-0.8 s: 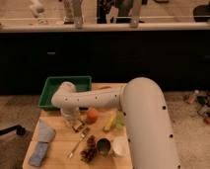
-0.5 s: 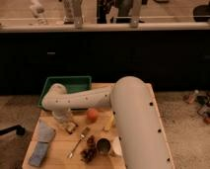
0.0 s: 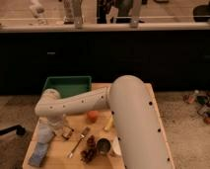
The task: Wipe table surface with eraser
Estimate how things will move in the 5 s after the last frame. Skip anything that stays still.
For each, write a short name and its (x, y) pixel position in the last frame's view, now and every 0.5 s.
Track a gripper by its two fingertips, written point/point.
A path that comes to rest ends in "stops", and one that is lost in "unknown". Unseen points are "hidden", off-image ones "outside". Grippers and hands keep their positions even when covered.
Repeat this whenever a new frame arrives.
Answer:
rectangular eraser: (67, 132) (73, 129) (74, 128) stops
robot's right gripper: (63, 131)/(62, 132) (70, 127)/(69, 128) (72, 125)/(71, 127) (73, 125)/(71, 127) (73, 125)/(71, 127) (73, 125)/(71, 127) (77, 121)/(67, 132) (79, 118)/(64, 134) (79, 118)/(64, 135) (78, 118)/(63, 135) (77, 117)/(62, 136)

